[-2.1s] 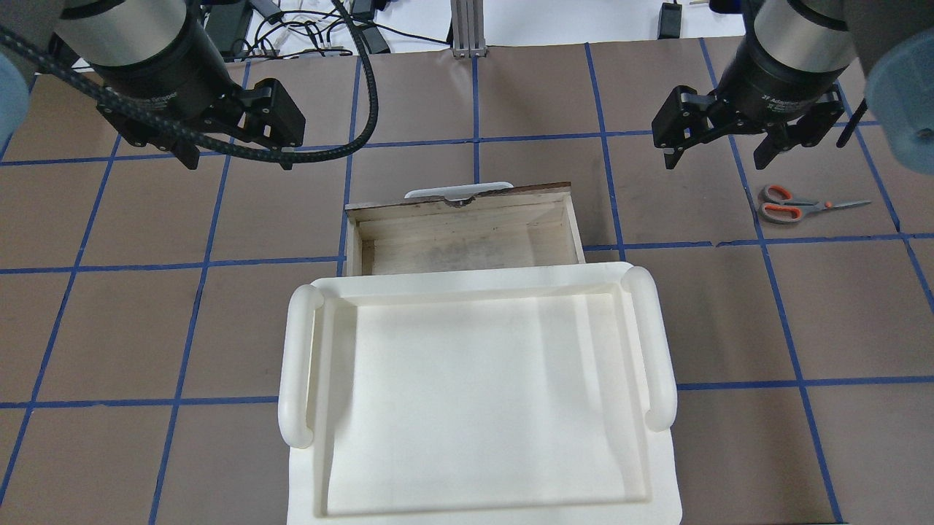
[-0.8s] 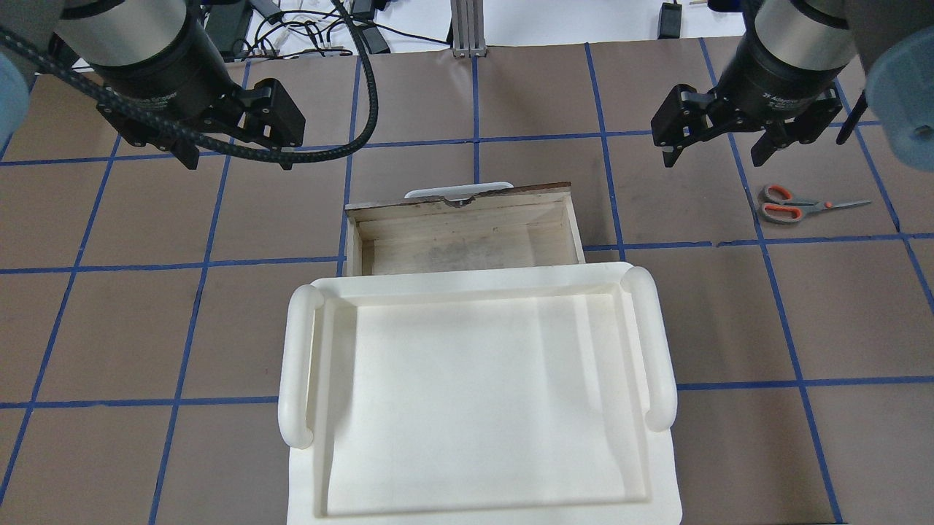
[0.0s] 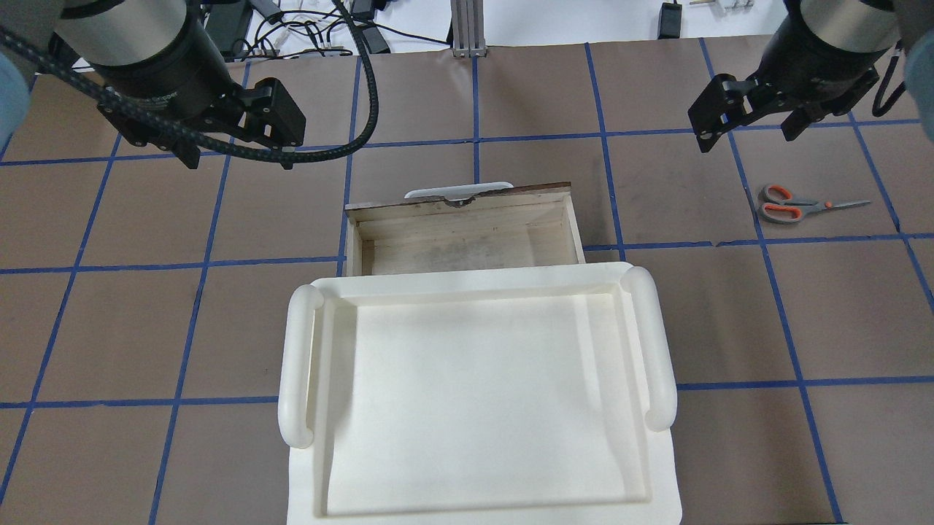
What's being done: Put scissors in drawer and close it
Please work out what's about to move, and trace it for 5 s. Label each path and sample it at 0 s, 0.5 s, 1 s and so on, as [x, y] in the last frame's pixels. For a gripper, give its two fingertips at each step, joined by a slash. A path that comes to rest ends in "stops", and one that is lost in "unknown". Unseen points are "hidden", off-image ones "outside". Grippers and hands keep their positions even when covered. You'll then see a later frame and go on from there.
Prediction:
robot's right gripper: [711, 143]/[789, 131] [783, 148]/[845, 118] [820, 148]/[864, 109] [833, 166]/[850, 120] [847, 186]/[845, 139] [848, 202]/[837, 156] [837, 214]/[820, 172] [829, 221]/[812, 181] [828, 224]/[810, 184] [827, 227]/[810, 188] [824, 229]/[808, 193]

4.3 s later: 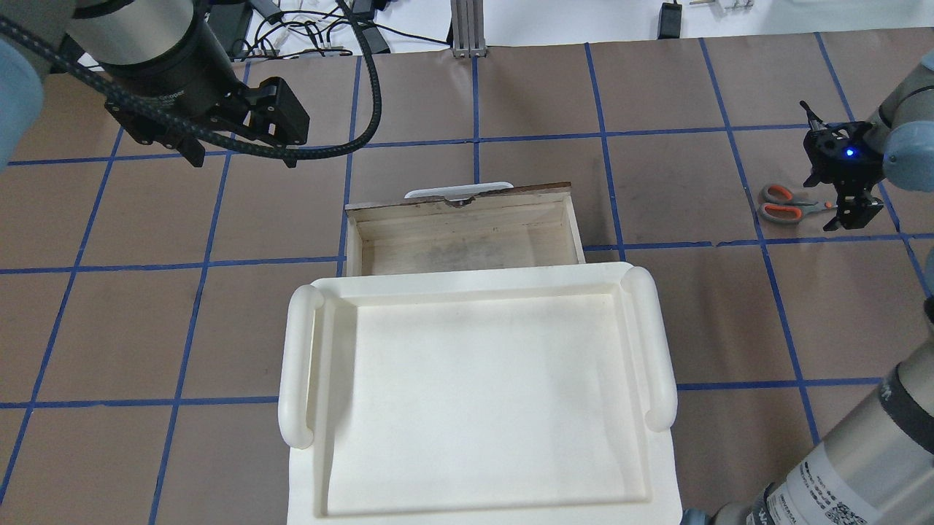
orange and grey scissors: [806, 206] [807, 206] [808, 207] [810, 207] [801, 182] [790, 156] [707, 149] [603, 167] [510, 204] [472, 226] [452, 242]
robot's right gripper: [828, 227]/[810, 187] [825, 228]/[808, 191] [824, 228]/[809, 197] [829, 207]/[823, 196] [834, 186]/[827, 174] [804, 162]/[798, 149] [732, 155]/[726, 141] [619, 176]/[615, 162] [532, 214]/[530, 199] [489, 240]/[488, 224] [476, 253]/[474, 237]

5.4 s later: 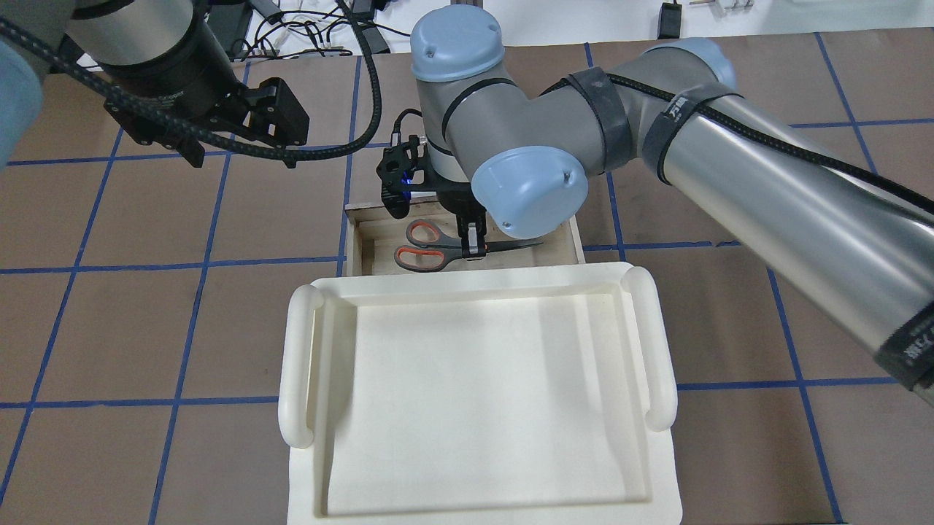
wooden drawer with white handle: [463, 239] [463, 239] [463, 239] [463, 239] [463, 239] [463, 239] [463, 239] [463, 244] [465, 259] [467, 274] [468, 284]
robot's left gripper: [204, 160]/[290, 159] [204, 160]/[290, 159] [204, 159]/[290, 159] [204, 160]/[290, 159] [227, 154]/[307, 152] [281, 137]/[352, 131] [366, 136]/[426, 125] [407, 146]/[460, 139] [420, 177]/[471, 172] [428, 199]/[482, 194] [437, 235]/[497, 228]
robot's right gripper: [473, 258]/[472, 243] [458, 268]/[461, 218] [464, 219]/[499, 172] [530, 165]/[588, 138] [602, 141]/[671, 122] [633, 131]/[708, 116] [642, 138]/[720, 123] stops

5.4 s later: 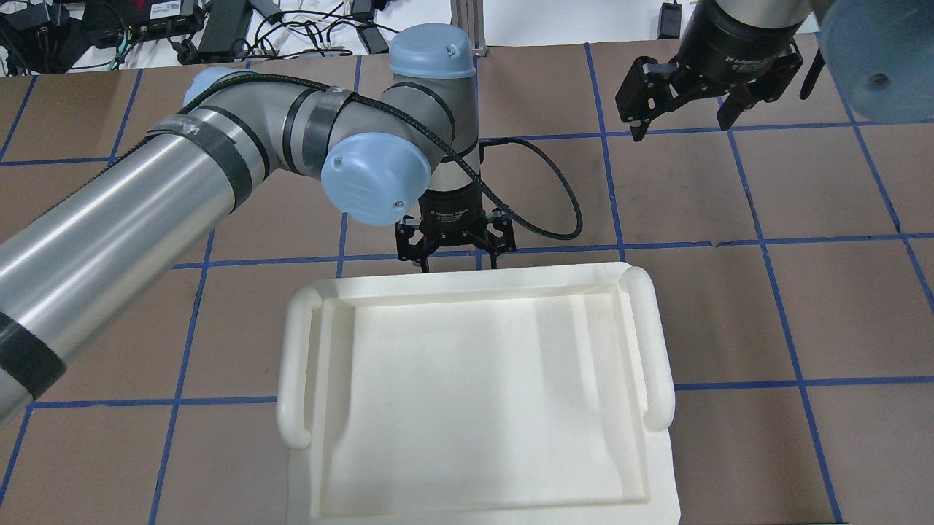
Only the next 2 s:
robot's left gripper: [430, 272]/[491, 266] [421, 233]/[484, 226] [361, 158]/[435, 152] [261, 166]/[345, 160] [229, 158]/[314, 149]

